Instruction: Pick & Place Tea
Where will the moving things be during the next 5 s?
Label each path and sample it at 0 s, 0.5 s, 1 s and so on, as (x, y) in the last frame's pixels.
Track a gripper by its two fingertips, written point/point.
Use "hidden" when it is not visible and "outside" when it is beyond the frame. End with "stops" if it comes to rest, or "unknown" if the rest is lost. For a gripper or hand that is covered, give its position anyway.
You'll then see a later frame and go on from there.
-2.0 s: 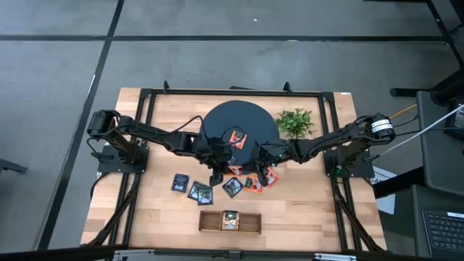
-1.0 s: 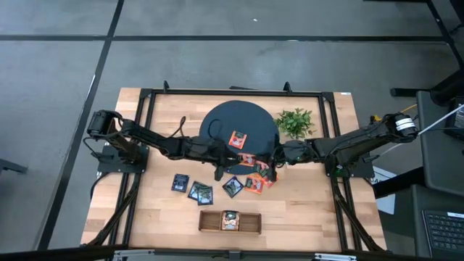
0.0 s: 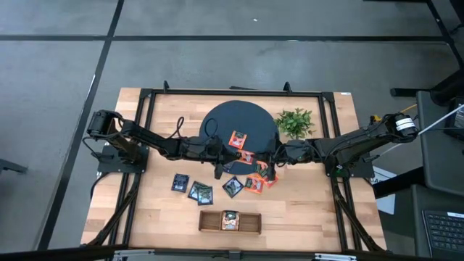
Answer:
orange tea packet: (245, 157) (244, 166) (245, 172) (246, 173) (246, 174) (245, 174) (246, 176) (250, 184) (254, 197) (258, 207) (258, 207)
robot's left gripper: (240, 157)/(240, 157) (238, 166)/(238, 166) (237, 171)/(237, 171) (239, 173)/(239, 173) (241, 173)/(241, 173) (237, 174)/(237, 174) (237, 174)/(237, 175) (235, 174)/(235, 176) (228, 205)/(228, 206) (213, 239)/(213, 239) (212, 241)/(212, 241)
robot's right gripper: (251, 155)/(251, 155) (253, 168)/(252, 164) (253, 174)/(252, 166) (245, 175)/(244, 167) (242, 173)/(241, 167) (240, 170)/(240, 169) (242, 170)/(241, 170) (253, 183)/(253, 183) (257, 191)/(257, 191) (255, 205)/(255, 205) (256, 210)/(256, 209)

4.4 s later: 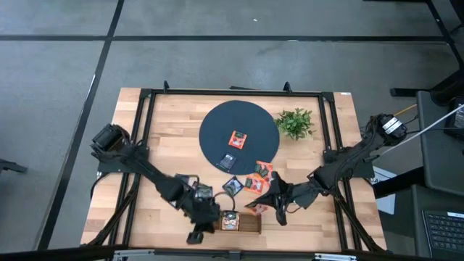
orange tea packet: (258, 207) (258, 207) (258, 207) (257, 205) (254, 197) (250, 191) (249, 192) (250, 193) stops
wooden compartment box: (230, 222) (230, 216) (230, 209) (230, 204) (230, 201) stops
dark green tea packet: (205, 196) (206, 194) (206, 192) (207, 189) (206, 184) (206, 181) (206, 181) (206, 181) hidden hidden hidden
robot's left gripper: (214, 232)/(214, 233) (211, 242)/(211, 242) (217, 229)/(217, 229) (218, 216)/(218, 217) (225, 219)/(225, 219) (233, 214)/(233, 214) (234, 210)/(234, 211) (231, 208)/(231, 209) (230, 207)/(230, 207) (227, 199)/(227, 199) (227, 194)/(227, 194)
robot's right gripper: (256, 202)/(256, 202) (256, 209)/(256, 209) (256, 209)/(256, 209) (255, 200)/(255, 200) (254, 189)/(254, 189) (250, 185)/(250, 185) (249, 185)/(250, 183) (246, 195)/(247, 188) (250, 194)/(250, 187) (253, 190)/(253, 184) (255, 190)/(255, 184)

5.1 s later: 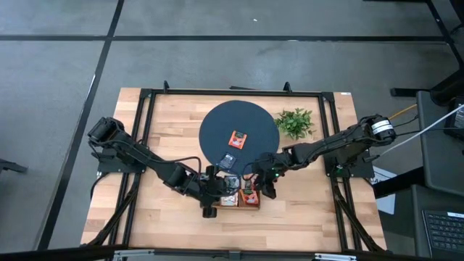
robot's left gripper: (227, 194)/(227, 194) (227, 194)/(227, 194) (227, 194)/(227, 194) (227, 194)/(227, 194) (229, 188)/(229, 188) (229, 187)/(229, 188) (229, 187)/(229, 188) (226, 189)/(226, 190) (219, 185)/(219, 185) (218, 177)/(218, 177) (220, 173)/(220, 173)
robot's right gripper: (254, 190)/(254, 185) (253, 193)/(253, 188) (250, 190)/(250, 190) (250, 188)/(250, 187) (251, 183)/(251, 183) (252, 186)/(252, 185) (252, 187)/(252, 184) (254, 189)/(254, 185) (260, 181)/(260, 177) (272, 175)/(273, 171) (276, 177)/(280, 171)

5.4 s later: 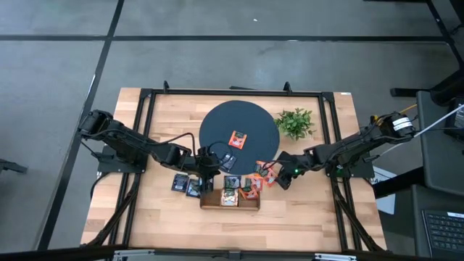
orange tea packet: (268, 177) (266, 178) (264, 179) (263, 180) (261, 181) (257, 181) (252, 181) stops
robot's left gripper: (220, 173)/(220, 173) (220, 173)/(220, 173) (221, 173)/(221, 173) (224, 172)/(224, 172) (236, 164)/(236, 165) (243, 161)/(244, 165) (243, 164)/(243, 169) stops
robot's right gripper: (275, 181)/(279, 175) (273, 181)/(275, 178) (273, 181)/(273, 180) (272, 182)/(273, 181) (270, 180)/(270, 180) (266, 177)/(266, 177) (260, 172)/(260, 172) (261, 174)/(261, 174) (261, 177)/(262, 174) stops

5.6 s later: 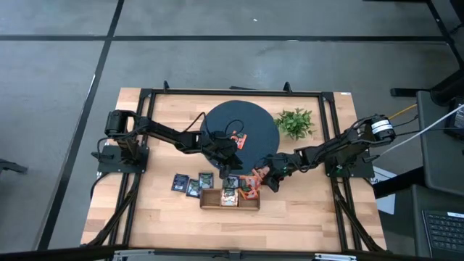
robot's left gripper: (243, 164)/(243, 169) (242, 164)/(243, 169) (242, 165)/(242, 169) (237, 176)/(237, 179) (236, 180)/(236, 182) (236, 180)/(236, 181) (238, 179)/(238, 179) stops

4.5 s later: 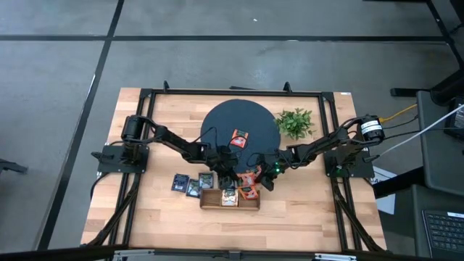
orange tea packet: (257, 173) (257, 173) (258, 173) (260, 172) (264, 170) (270, 165) stops
robot's left gripper: (239, 180)/(239, 180) (240, 177)/(240, 178) (239, 177)/(239, 178) (239, 177)/(239, 178) (239, 177)/(239, 177) (240, 177)/(240, 177) (248, 155)/(248, 155) (259, 153)/(259, 153) (267, 160)/(267, 160) (266, 158)/(266, 159) (263, 160)/(263, 160)
robot's right gripper: (255, 182)/(255, 182) (255, 182)/(256, 182) (259, 177)/(259, 176) (266, 174)/(266, 174) (272, 170)/(272, 169) (272, 166)/(273, 165) (276, 167)/(278, 163) (285, 168)/(287, 164) (287, 167)/(290, 163) (284, 166)/(287, 163) (282, 166)/(285, 163)

